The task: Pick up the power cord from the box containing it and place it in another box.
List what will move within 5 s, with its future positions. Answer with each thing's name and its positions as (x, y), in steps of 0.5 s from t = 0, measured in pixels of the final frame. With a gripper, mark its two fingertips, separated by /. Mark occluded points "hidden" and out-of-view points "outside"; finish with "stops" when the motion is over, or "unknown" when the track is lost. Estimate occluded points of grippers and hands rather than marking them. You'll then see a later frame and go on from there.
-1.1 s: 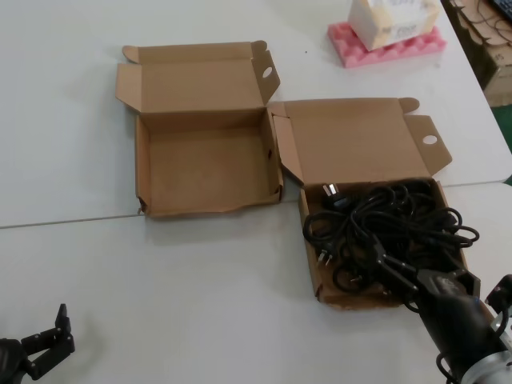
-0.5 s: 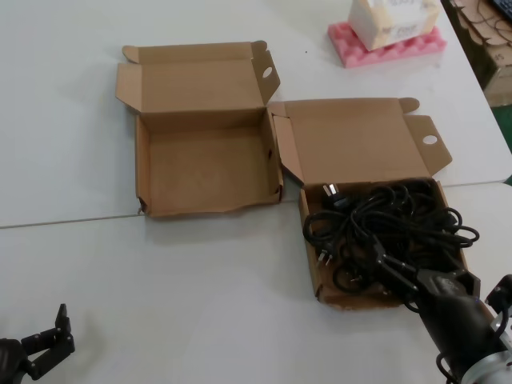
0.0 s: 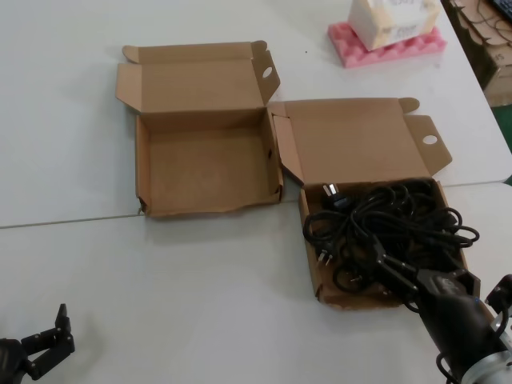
black bundled power cord: (352, 222) (352, 222) (352, 222) (352, 222) (352, 222) (353, 222) (354, 220) (354, 220) (354, 209) (313, 189) (260, 165)
robot's left gripper: outside/(88, 290) outside/(88, 290) outside/(87, 289) (11, 285)/(79, 284) (28, 280)/(66, 279) (40, 278)/(55, 277) stops
robot's right gripper: (376, 241)/(444, 252) (376, 241)/(444, 252) (380, 220)/(459, 209) (364, 231)/(433, 191) (350, 254)/(397, 191) (359, 251)/(392, 199) (366, 240)/(385, 211) (366, 236)/(374, 224) (369, 217)/(374, 211) (344, 149)/(351, 144) (222, 133)/(226, 127)

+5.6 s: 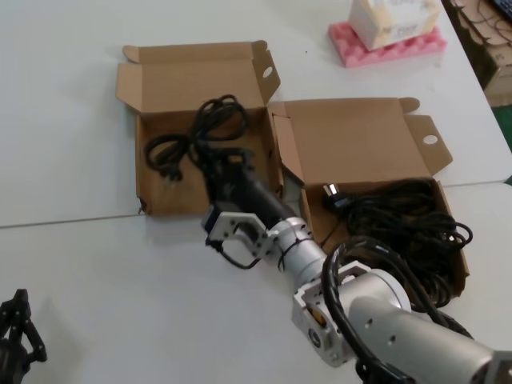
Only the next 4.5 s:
black bundled power cord: (198, 138) (237, 140) (243, 142) stops
robot's left gripper: (44, 277)/(52, 277) (44, 277)/(52, 277) (44, 277)/(52, 277) (44, 277)/(52, 277) (40, 278)/(56, 277) (25, 281)/(69, 280) (9, 286)/(80, 284) outside/(87, 289) stops
robot's right gripper: (199, 148)/(201, 142) (232, 140)/(239, 132) (206, 126)/(230, 100) (234, 40)/outside (255, 86)/(343, 43) (284, 127)/(371, 100) (315, 167)/(396, 156) (350, 209)/(423, 211) (378, 241)/(447, 252) (379, 241)/(447, 252)

